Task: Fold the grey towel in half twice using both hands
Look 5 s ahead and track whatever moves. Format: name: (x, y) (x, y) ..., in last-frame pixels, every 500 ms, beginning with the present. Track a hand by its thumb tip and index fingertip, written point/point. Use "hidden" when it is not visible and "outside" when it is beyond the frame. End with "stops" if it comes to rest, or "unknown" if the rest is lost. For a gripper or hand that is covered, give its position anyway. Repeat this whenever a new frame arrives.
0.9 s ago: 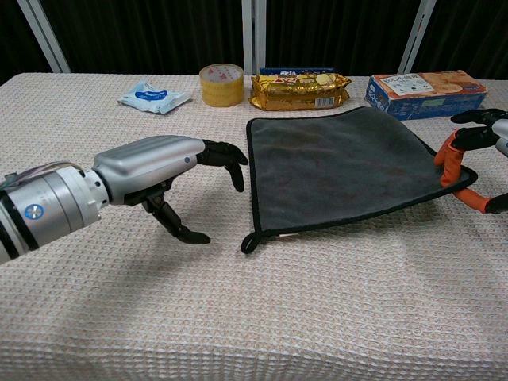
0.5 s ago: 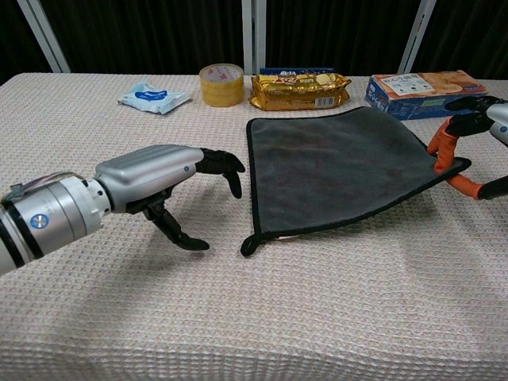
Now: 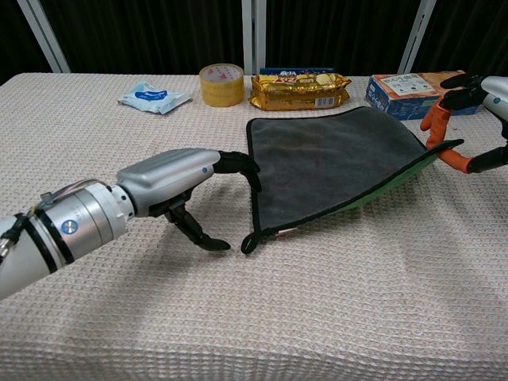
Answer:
grey and green towel: (334, 167) (333, 165) (333, 164) (335, 161) (333, 164) (315, 174) (302, 183) (303, 184) (304, 180) (300, 175) (296, 169)
left robot hand: (229, 247)/(259, 190) (241, 248)/(265, 190) (258, 228)/(270, 183) (268, 212)/(268, 196) (272, 214)/(268, 205) (224, 219)/(222, 208) (195, 223)/(191, 212) (192, 194)/(188, 182) (198, 171)/(194, 161) (202, 159)/(199, 150) (197, 150)/(196, 140)
right robot hand: (439, 153)/(430, 146) (428, 136)/(420, 129) (426, 129)/(419, 124) (427, 133)/(419, 127) (425, 141)/(417, 135) (415, 171)/(405, 164) (416, 194)/(406, 184) (413, 167)/(405, 157) (399, 152)/(393, 144) (388, 148)/(383, 141) (380, 141)/(376, 133)

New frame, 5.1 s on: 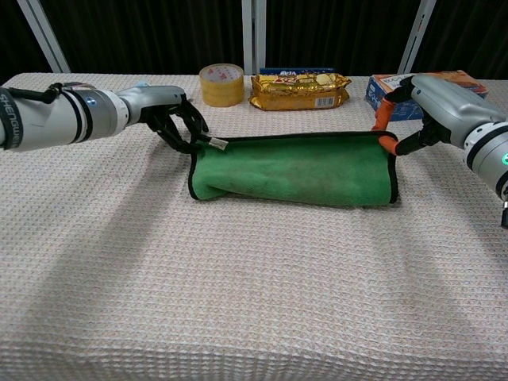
grey and green towel: (295, 168) (306, 168) (305, 169) (304, 171) (304, 171) (304, 171) (304, 171) (305, 168) (335, 162) (301, 167) (289, 169)
left robot hand: (196, 149)/(195, 139) (192, 139)/(206, 122) (151, 97)/(160, 62) (79, 67)/(90, 14) (41, 74)/(55, 16) (22, 73)/(38, 15) (18, 74)/(33, 19) (14, 71)/(29, 14) outside outside outside
right robot hand: (379, 140)/(375, 132) (380, 137)/(381, 127) (376, 143)/(377, 133) (385, 152)/(366, 76) (410, 170)/(392, 138) (403, 174)/(384, 157) (400, 181)/(374, 165) (396, 163)/(378, 152) (412, 124)/(390, 116) (300, 136)/(279, 135) (269, 147)/(206, 100)

